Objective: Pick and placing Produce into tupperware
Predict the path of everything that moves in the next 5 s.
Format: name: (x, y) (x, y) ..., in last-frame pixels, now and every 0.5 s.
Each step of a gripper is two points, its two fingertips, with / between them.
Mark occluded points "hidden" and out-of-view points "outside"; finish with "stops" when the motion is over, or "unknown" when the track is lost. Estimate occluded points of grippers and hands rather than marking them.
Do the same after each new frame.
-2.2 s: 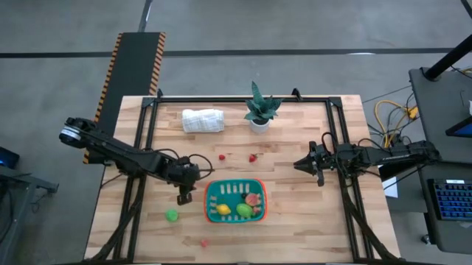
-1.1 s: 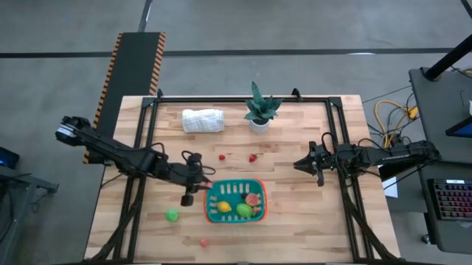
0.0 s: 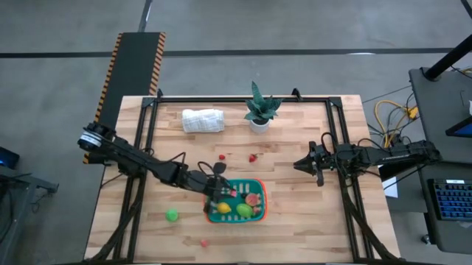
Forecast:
small pink fruit: (233, 194) (240, 192) (248, 191) stops
robot's left gripper: (236, 191)/(235, 195) (245, 189)/(244, 193) (253, 189)/(252, 192) (254, 188)/(253, 192) (254, 187)/(253, 191) (254, 187)/(253, 191) (255, 183)/(253, 195) (248, 188)/(244, 202) (224, 186)/(220, 208) (193, 187)/(192, 207) (171, 184)/(176, 204)

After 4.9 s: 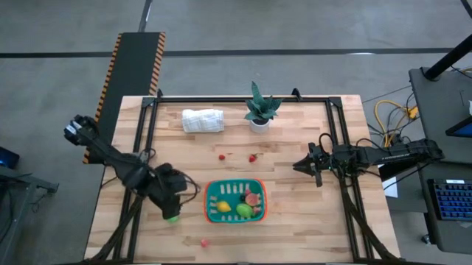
robot's left gripper: (179, 186)/(182, 206) (158, 192)/(168, 209) (159, 200)/(168, 218) (163, 200)/(167, 220) (165, 201)/(166, 221) (172, 206)/(172, 227) (173, 206)/(172, 225) (173, 205)/(174, 224) (174, 209)/(174, 223) stops

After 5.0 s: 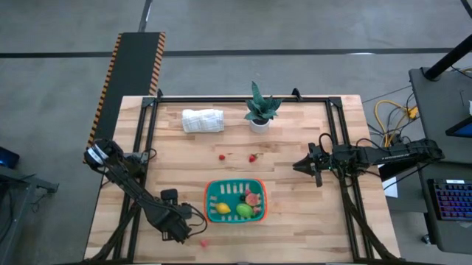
robot's left gripper: (173, 212)/(173, 223) (176, 210)/(176, 221) (195, 199)/(194, 212) (216, 192)/(214, 204) (232, 190)/(229, 201) (239, 187)/(236, 197) (239, 187)/(236, 197) (233, 186)/(231, 197) (229, 185)/(227, 196) stops

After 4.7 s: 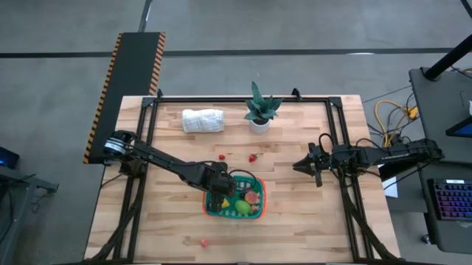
robot's left gripper: (226, 185)/(224, 195) (226, 182)/(224, 196) (233, 182)/(229, 198) (221, 204)/(213, 223) (210, 228)/(205, 248) (205, 235)/(204, 254) (203, 235)/(203, 253) (204, 236)/(204, 251) (204, 239)/(204, 244) (205, 238)/(205, 242) (225, 206)/(225, 209)

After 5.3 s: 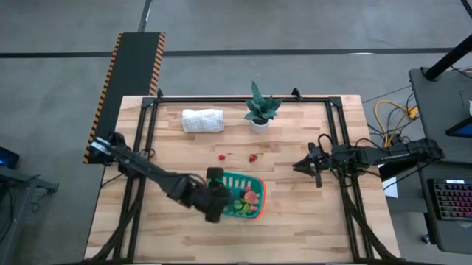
robot's left gripper: (229, 192)/(229, 195) (229, 186)/(228, 189) (232, 187)/(232, 192) (236, 180)/(236, 192) (227, 150)/(228, 163) (199, 141)/(201, 153) (193, 135)/(196, 147) (198, 139)/(201, 150) stops
robot's right gripper: (293, 169)/(292, 166) (292, 170)/(292, 168) (292, 170)/(292, 168) (292, 170)/(292, 168) (291, 166)/(290, 164) (291, 155)/(291, 150) (274, 142)/(280, 128) (257, 155)/(259, 143) (254, 157)/(255, 146) (254, 155)/(254, 145) (254, 161)/(254, 151)

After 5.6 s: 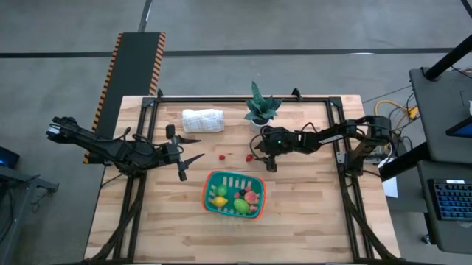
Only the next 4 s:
red strawberry: (249, 158) (249, 158) (248, 158) (247, 158) (247, 158) (246, 158) (246, 157) (242, 153) (238, 154)
robot's right gripper: (254, 158)/(253, 149) (255, 156)/(255, 147) (252, 157)/(252, 148) (251, 159)/(251, 151) (251, 158)/(250, 152) (251, 156)/(250, 154) (251, 155)/(251, 155) (247, 152)/(247, 152) (244, 148)/(244, 148)

